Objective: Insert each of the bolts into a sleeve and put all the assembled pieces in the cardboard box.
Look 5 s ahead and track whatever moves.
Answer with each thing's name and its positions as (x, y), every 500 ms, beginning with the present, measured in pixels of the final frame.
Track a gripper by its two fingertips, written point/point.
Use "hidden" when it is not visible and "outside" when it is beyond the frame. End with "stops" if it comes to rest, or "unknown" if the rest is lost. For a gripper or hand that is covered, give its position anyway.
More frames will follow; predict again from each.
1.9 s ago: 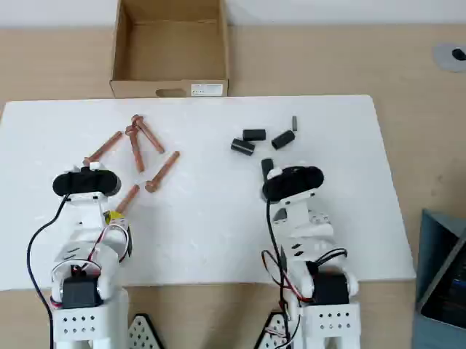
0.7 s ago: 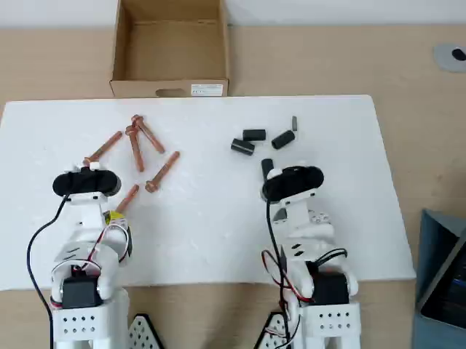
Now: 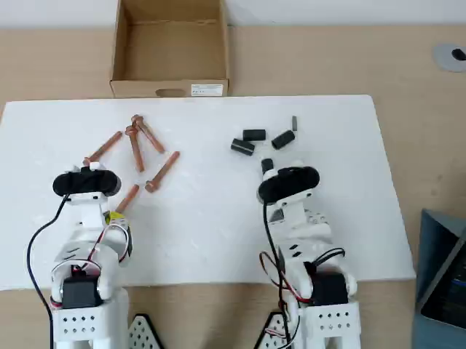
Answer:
left gripper: (96, 209)/(104, 209) (89, 204)/(97, 203) (82, 199)/(90, 197) (77, 193)/(86, 191) (85, 191)/(97, 189) (90, 192)/(104, 189) (91, 192)/(105, 189) (91, 192)/(106, 189) (91, 192)/(106, 189) (91, 192)/(106, 189) (91, 198)/(110, 191)
right gripper: (277, 196)/(285, 194) (285, 184)/(294, 182) (293, 172)/(303, 169) (300, 159)/(310, 156) (293, 150)/(308, 146) (277, 150)/(296, 144) (263, 154)/(284, 147) (257, 161)/(278, 155) (257, 170)/(279, 163) (261, 171)/(276, 166) (266, 162)/(280, 159)

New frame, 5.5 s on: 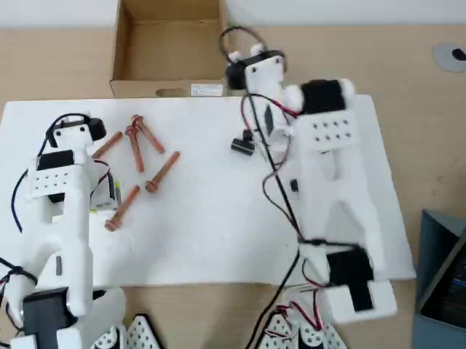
copper bolt: (135, 148) (135, 148) (135, 148) (135, 148) (136, 148) (136, 148) (129, 141) (118, 141) (119, 176) (121, 189) (126, 191)
black sleeve: hidden hidden hidden hidden hidden hidden hidden hidden (335, 195) (309, 195) hidden
left gripper: (90, 207)/(115, 193) (95, 165)/(120, 148) (108, 145)/(131, 124) (118, 141)/(138, 123) (124, 139)/(140, 128) (129, 138)/(139, 133) (123, 130)/(132, 128) (111, 129)/(120, 127) (113, 159)/(124, 157) (113, 174)/(125, 171) (110, 179)/(123, 172)
right gripper: (272, 153)/(285, 149) (312, 178)/(326, 177) (322, 195)/(336, 195) (323, 197)/(337, 197) (323, 197)/(337, 197) (323, 197)/(337, 197) (323, 197)/(338, 197) (328, 196)/(343, 197) (329, 196)/(343, 195) (303, 196)/(317, 194) (267, 197)/(281, 192)

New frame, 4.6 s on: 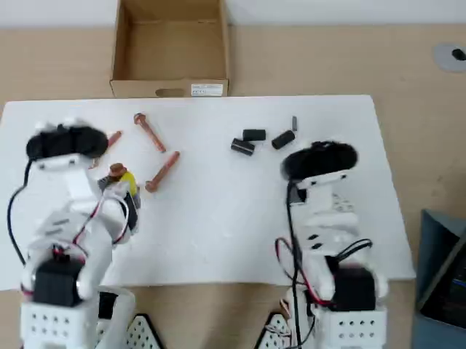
copper bolt: (122, 190) (127, 191) (144, 190) (162, 189) (178, 190) (191, 202) (204, 215) (214, 224) (221, 224) (239, 207) (263, 182)
left gripper: (112, 176)/(125, 173) (110, 180)/(122, 172) (126, 178)/(139, 171) (143, 177)/(155, 169) (158, 178)/(171, 171) (171, 191)/(183, 185) (184, 203)/(196, 199) (190, 206)/(201, 207) (181, 195)/(203, 197) (145, 193)/(165, 193) (95, 201)/(103, 201)
right gripper: (296, 196)/(311, 193) (260, 198)/(274, 191) (245, 208)/(257, 200) (229, 219)/(241, 209) (217, 228)/(228, 217) (216, 228)/(227, 217) (215, 229)/(225, 218) (215, 229)/(226, 218) (217, 229)/(228, 218) (233, 214)/(245, 204) (259, 189)/(272, 182)

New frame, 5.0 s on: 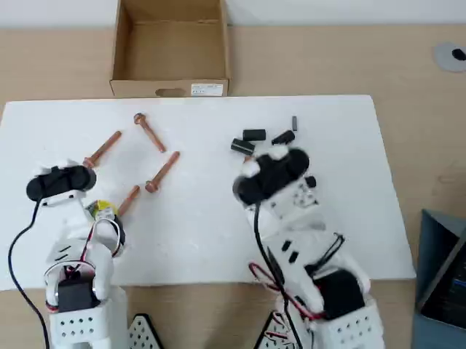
copper bolt: (263, 182) hidden hidden hidden hidden hidden (210, 74) (210, 74) hidden (210, 74) (210, 74)
right gripper: (259, 189)/(272, 182) (239, 145)/(252, 138) (219, 100)/(232, 95) (199, 56)/(211, 51) (199, 62)/(212, 57) (203, 60)/(223, 52) (214, 71)/(234, 62) (228, 95)/(246, 81) (241, 139)/(258, 124) (242, 153)/(259, 139) (240, 153)/(257, 138)

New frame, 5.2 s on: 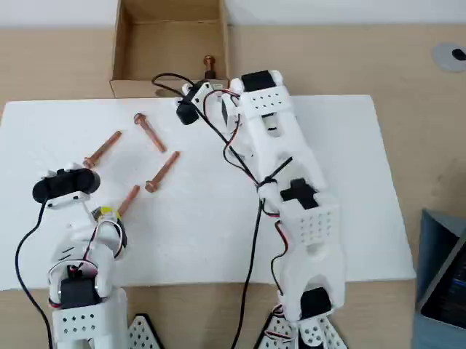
black sleeve: hidden hidden hidden hidden (254, 138) (255, 146) stops
left gripper: (97, 207)/(105, 207) (97, 207)/(105, 207) (97, 207)/(105, 207) (97, 207)/(105, 207) (97, 207)/(105, 207) (90, 200)/(99, 199) (84, 183)/(96, 179) (103, 148)/(119, 137) (124, 127)/(143, 113) (132, 125)/(150, 113) (137, 125)/(152, 115)
right gripper: (240, 153)/(256, 138) (241, 152)/(256, 139) (242, 154)/(254, 142) (242, 143)/(252, 133) (255, 137)/(266, 127) (291, 151)/(304, 144) (323, 172)/(338, 169) (338, 191)/(353, 191) (341, 200)/(356, 200) stops

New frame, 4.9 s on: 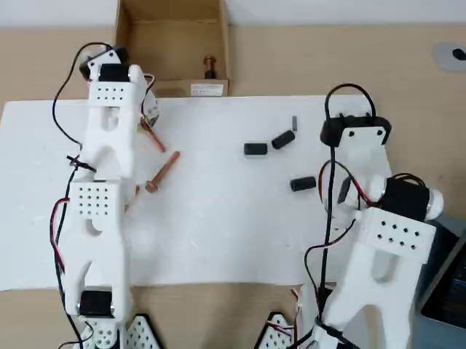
copper bolt: (150, 132) (147, 125) (145, 118) (146, 98) (162, 108) (146, 167) (145, 188) (147, 190) (151, 176) (165, 171) (181, 179)
black sleeve: hidden hidden hidden hidden (359, 187) (356, 189) (323, 182) (276, 181) (234, 195) (216, 209) (213, 209)
left gripper: (137, 127)/(152, 116) (136, 118)/(149, 110) (135, 110)/(145, 104) (136, 88)/(146, 84) (151, 94)/(162, 90) (136, 151)/(148, 146) (134, 170)/(146, 165) (134, 175)/(147, 169) (134, 164)/(148, 157) (144, 159)/(158, 150) (160, 163)/(175, 154)
right gripper: (341, 202)/(356, 202) (345, 199)/(360, 199) (349, 195)/(364, 195) (352, 193)/(366, 193) (352, 190)/(368, 188) (349, 192)/(365, 190) (317, 185)/(331, 182) (271, 186)/(284, 180) (230, 202)/(242, 193) (212, 216)/(222, 205) (210, 217)/(221, 206)

